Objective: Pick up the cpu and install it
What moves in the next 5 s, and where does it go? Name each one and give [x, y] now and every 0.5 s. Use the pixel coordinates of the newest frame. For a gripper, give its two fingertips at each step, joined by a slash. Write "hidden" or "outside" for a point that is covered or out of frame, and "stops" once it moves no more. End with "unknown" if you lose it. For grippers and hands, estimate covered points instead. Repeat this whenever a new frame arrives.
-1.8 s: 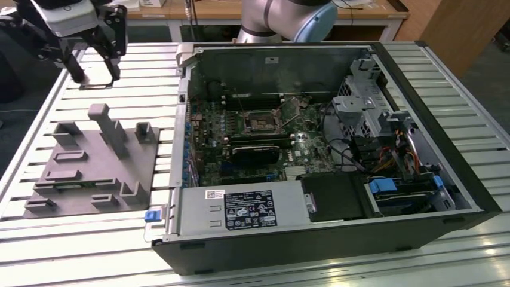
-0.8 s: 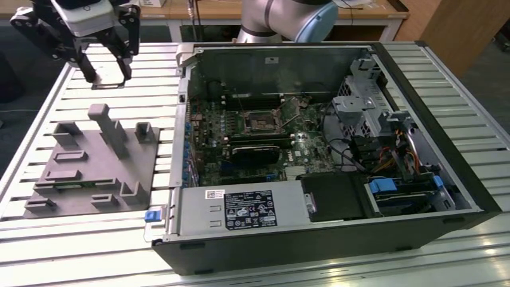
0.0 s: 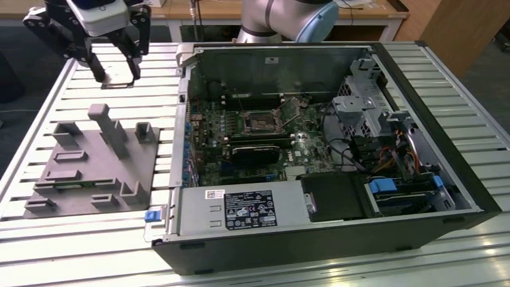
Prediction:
silver square CPU: [117, 76] [124, 76] [131, 75] [138, 75] [145, 75] [152, 75] [160, 75] [167, 75] [172, 74] [178, 74] [184, 74]
gripper: [139, 87]/[108, 89] [145, 87]/[114, 89] [151, 86]/[121, 89] [157, 86]/[127, 88] [164, 86]/[134, 88] [171, 85]/[141, 88] [177, 85]/[148, 87] [184, 85]/[155, 87] [189, 84]/[160, 87] [196, 84]/[167, 86] [200, 84]/[171, 86]

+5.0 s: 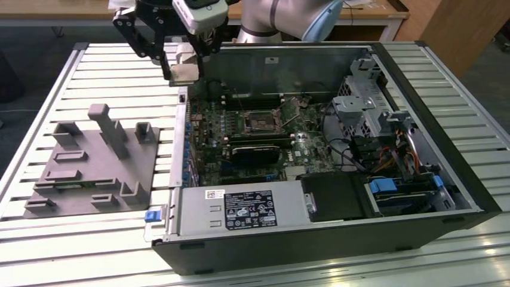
silver square CPU: [184, 74] [188, 73] [194, 73] [199, 71] [203, 69] [208, 66] [214, 64] [221, 63] [229, 61] [236, 60] [240, 59]
gripper: [200, 84]/[171, 86] [205, 84]/[176, 86] [210, 83]/[182, 86] [214, 82]/[187, 84] [217, 80]/[190, 82] [222, 77]/[195, 79] [227, 74]/[200, 76] [232, 71]/[206, 73] [240, 70]/[214, 72] [247, 69]/[222, 71] [254, 69]/[229, 71]

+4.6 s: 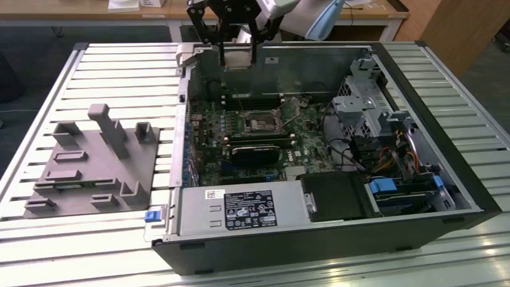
silver square CPU: [237, 60] [241, 59] [245, 58] [248, 57] [252, 57] [255, 56] [258, 56] stops
gripper: [249, 69]/[223, 71] [255, 69]/[230, 71] [259, 68]/[233, 70] [260, 67]/[235, 69] [261, 66]/[236, 67] [265, 65]/[240, 66] [269, 65]/[244, 66] stops

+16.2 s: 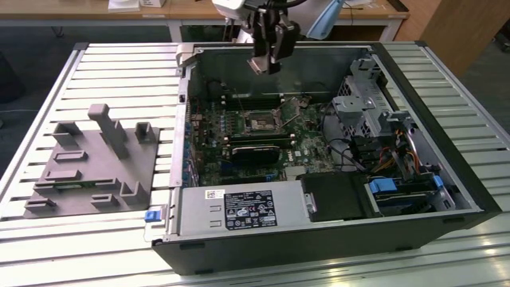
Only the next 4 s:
silver square CPU: [264, 64] [264, 65] [264, 66] [264, 66] [265, 67] [264, 69] [264, 72] [264, 75] [263, 78]
gripper: [272, 80]/[260, 66] [271, 81]/[261, 66] [270, 82]/[262, 67] [270, 84]/[263, 69] [269, 86]/[263, 70] [267, 86]/[262, 70] [266, 89]/[262, 74] [265, 92]/[262, 77] [265, 93]/[261, 79]

